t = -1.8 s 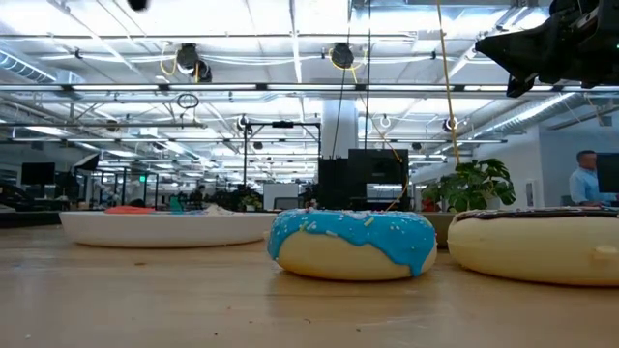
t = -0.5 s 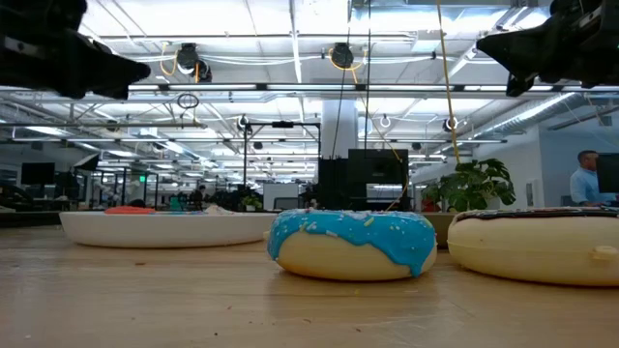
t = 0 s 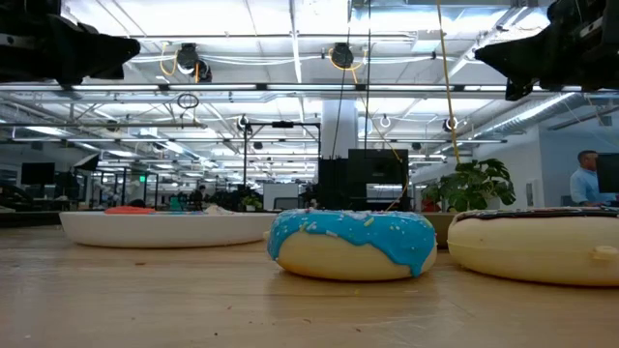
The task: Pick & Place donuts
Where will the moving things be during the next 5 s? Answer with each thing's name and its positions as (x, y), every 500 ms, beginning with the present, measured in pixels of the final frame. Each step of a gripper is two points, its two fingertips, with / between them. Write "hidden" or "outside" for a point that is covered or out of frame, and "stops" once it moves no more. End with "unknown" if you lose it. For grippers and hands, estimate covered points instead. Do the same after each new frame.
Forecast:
robot's left gripper: (139, 43)/(139, 43) (149, 58)/(149, 58) (150, 64)/(148, 64) (150, 50)/(147, 50) (150, 50)/(147, 50) (150, 54)/(147, 54) (153, 57)/(151, 58) (160, 64)/(158, 64) stops
robot's right gripper: (479, 57)/(479, 57) (487, 3)/(487, 3) outside outside outside outside/(574, 35) outside outside outside outside (583, 34)/(581, 37)

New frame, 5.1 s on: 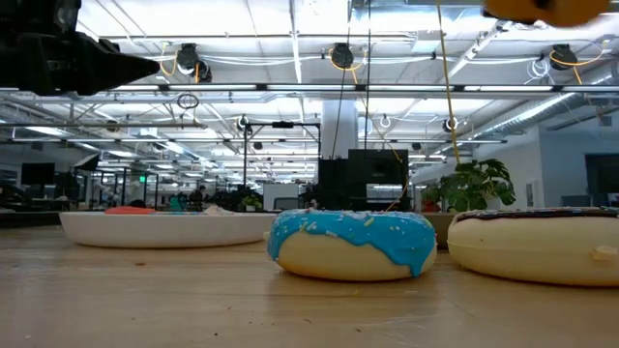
pink frosted donut: (547, 2) (407, 62) (392, 160) (404, 187) (416, 214) (418, 219) stops
robot's right gripper: (532, 10)/(530, 13) (405, 65)/(405, 66) (396, 161)/(396, 162) (405, 207)/(404, 207) (422, 220)/(421, 220) (413, 191)/(410, 190) (429, 118)/(429, 122) (492, 90)/(489, 94) (458, 89)/(457, 90) (465, 60)/(445, 77) (492, 139)/(450, 150)

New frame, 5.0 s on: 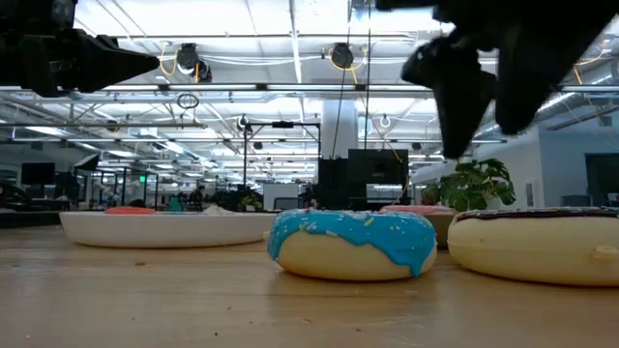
chocolate frosted donut: (551, 246) (551, 246) (551, 246) (535, 177) (485, 44) (467, 34) (499, 134) (506, 208) (500, 209) (490, 208) (490, 208)
robot's right gripper: (492, 139)/(450, 150) (500, 198)/(457, 198) (516, 245)/(474, 237) (523, 242)/(514, 242) (447, 31)/(446, 33) (449, 24)/(448, 26) (478, 156)/(477, 156) (487, 208)/(486, 208) (486, 208)/(483, 209) (465, 181)/(460, 185) (403, 97)/(400, 111)

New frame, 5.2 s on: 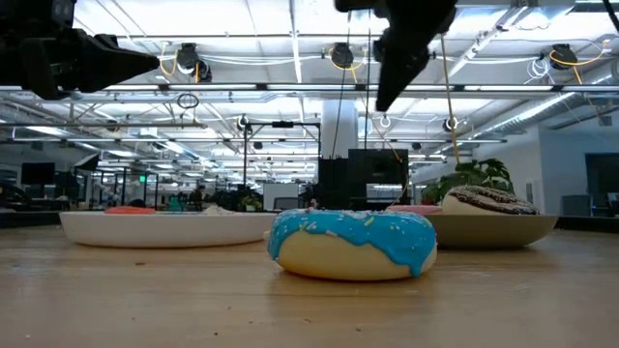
blue frosted donut: (352, 245) (352, 245) (353, 245) (358, 220) (371, 90) (393, 53) (405, 146) (410, 201) (406, 201) (409, 208) (411, 217)
robot's left gripper: (162, 61)/(160, 61) (162, 62)/(160, 63) (162, 67)/(160, 68) (162, 68)/(161, 69) (162, 67)/(160, 68) (162, 67)/(160, 68) (162, 68)/(160, 69) (162, 68)/(160, 69) (162, 68)/(160, 68) (162, 64)/(160, 64) (164, 44)/(163, 44)
robot's right gripper: (385, 89)/(381, 103) (339, 152)/(330, 161) (363, 241)/(343, 238) (361, 267)/(343, 259) (359, 129)/(357, 131) (382, 70)/(382, 71) (387, 158)/(386, 158) (398, 204)/(398, 204) (396, 201)/(394, 203) (406, 192)/(402, 198) (379, 101)/(373, 113)

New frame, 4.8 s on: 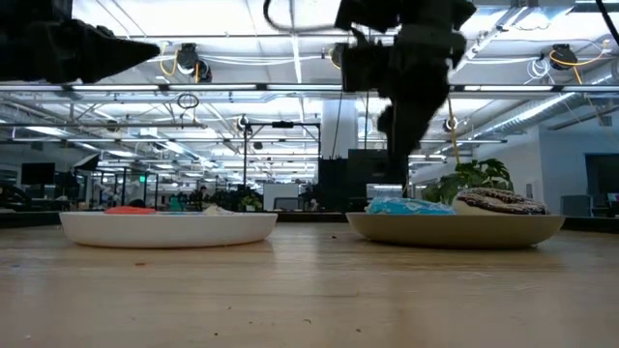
robot's left gripper: (161, 52)/(160, 52) (169, 43)/(169, 43) (147, 10)/(147, 10) (150, 71)/(150, 71) (147, 80)/(147, 80) (153, 95)/(153, 95) (156, 102)/(155, 101) stops
robot's right gripper: (394, 158)/(390, 168) (405, 7)/(403, 9) (475, 7)/(475, 7) (508, 31)/(508, 31) (507, 63)/(507, 63) (502, 74)/(502, 74) stops

